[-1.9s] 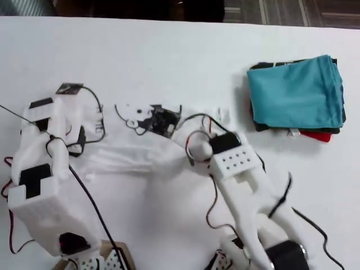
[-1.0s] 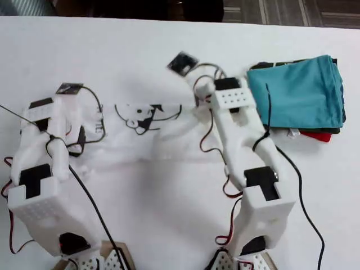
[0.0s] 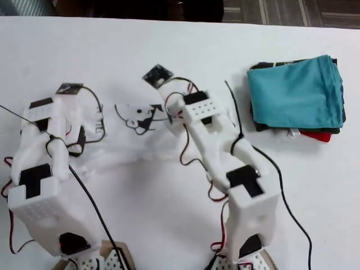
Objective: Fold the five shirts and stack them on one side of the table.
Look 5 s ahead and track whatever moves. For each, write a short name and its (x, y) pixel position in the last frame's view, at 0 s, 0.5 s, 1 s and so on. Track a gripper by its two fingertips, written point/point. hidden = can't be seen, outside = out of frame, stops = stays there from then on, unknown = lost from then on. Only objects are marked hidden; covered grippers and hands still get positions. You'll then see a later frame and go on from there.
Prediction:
white shirt with black print: (144, 136) (144, 136) (144, 136) (144, 136) (144, 136) (144, 136) (144, 136) (144, 136) (144, 136) (140, 136) (115, 138)
left gripper: (75, 146)/(80, 145) (75, 146)/(80, 145) (75, 146)/(80, 145) (75, 146)/(80, 145) (75, 146)/(80, 145) (75, 146)/(80, 145) (66, 142)/(76, 141) (55, 138)/(72, 138) (62, 143)/(79, 141) (69, 143)/(75, 141) (43, 144)/(48, 142)
right gripper: (175, 127)/(183, 122) (176, 117)/(182, 113) (159, 134)/(164, 130) (180, 126)/(186, 122) (206, 147)/(212, 144) (226, 139)/(232, 138) (242, 159)/(248, 159) (254, 188)/(259, 190) stops

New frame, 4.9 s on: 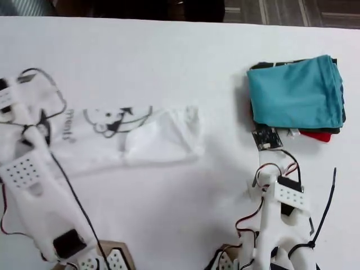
white shirt with black print: (116, 138) (108, 139) (133, 136) (142, 136) (143, 136) (143, 136) stops
left gripper: (43, 146)/(48, 143) (43, 131)/(49, 129) (121, 117)/(126, 118) (155, 123)/(160, 124) (158, 123)/(168, 128) (156, 121)/(174, 130) (80, 100)/(87, 101) (3, 169)/(8, 166) (23, 193)/(28, 190) (27, 197)/(33, 194) (28, 197)/(33, 194)
right gripper: (254, 188)/(259, 190) (254, 188)/(259, 190) (254, 188)/(259, 190) (254, 188)/(259, 190) (254, 188)/(259, 190) (254, 188)/(259, 190) (254, 187)/(259, 188) (192, 134)/(198, 131) (121, 137)/(126, 133) (115, 147)/(120, 143) (145, 155)/(150, 151)

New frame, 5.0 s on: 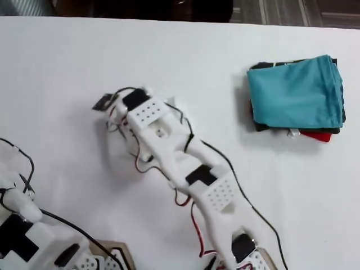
right gripper: (145, 155)/(150, 151) (175, 147)/(181, 143) (128, 130)/(133, 127) (141, 133)/(146, 130) (155, 136)/(160, 133) (168, 139)/(174, 136) (173, 144)/(178, 140) (178, 149)/(183, 145) (177, 143)/(183, 140) (168, 113)/(175, 110) (166, 103)/(173, 100)

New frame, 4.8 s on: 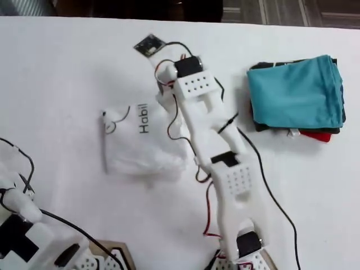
white shirt with black print: (146, 138) (147, 136) (147, 133) (148, 127) (149, 123) (149, 124) (149, 124) (150, 123) (149, 120) stops
left gripper: (28, 197)/(33, 194) (28, 197)/(33, 194) (28, 197)/(33, 194) (28, 197)/(33, 194) (28, 197)/(33, 194) (28, 197)/(33, 194) (28, 197)/(33, 194) (28, 197)/(33, 194) (28, 197)/(33, 194) (28, 197)/(33, 194) (47, 164)/(53, 162)
right gripper: (166, 103)/(173, 101) (166, 101)/(172, 99) (166, 99)/(171, 97) (165, 92)/(170, 90) (164, 88)/(169, 86) (164, 92)/(170, 90) (166, 91)/(172, 88) (167, 90)/(173, 88) (166, 84)/(172, 82) (171, 83)/(179, 80) (179, 81)/(187, 79)

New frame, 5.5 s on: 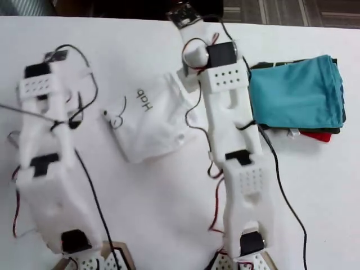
left gripper: (70, 127)/(76, 125) (96, 110)/(101, 109) (106, 122)/(112, 121) (102, 119)/(108, 118) (110, 133)/(116, 133) (122, 154)/(128, 155) (124, 160)/(129, 161) (124, 160)/(129, 161) (118, 149)/(124, 150) (88, 146)/(94, 145) (75, 145)/(81, 144)
right gripper: (186, 79)/(194, 78) (182, 118)/(188, 116) (190, 134)/(196, 132) (198, 126)/(204, 124) (186, 99)/(192, 98) (166, 91)/(173, 89) (165, 90)/(172, 87) (174, 79)/(181, 77) (182, 88)/(199, 82) (174, 104)/(197, 95) (168, 113)/(179, 108)

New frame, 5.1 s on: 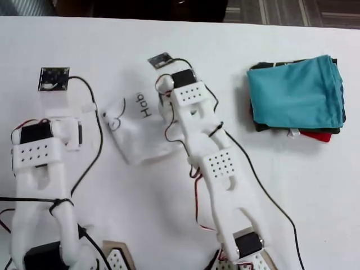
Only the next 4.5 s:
white shirt with black print: (149, 123) (159, 118) (228, 84) (279, 80) (292, 92) (296, 90) (296, 91) (300, 92) stops
right gripper: (168, 114)/(174, 111) (182, 101)/(188, 99) (232, 78)/(237, 77) (291, 69)/(297, 70) (319, 88)/(325, 90) (329, 79)/(335, 82) (326, 84)/(331, 87) (325, 92)/(330, 95) (329, 87)/(337, 91) (331, 78)/(343, 84)

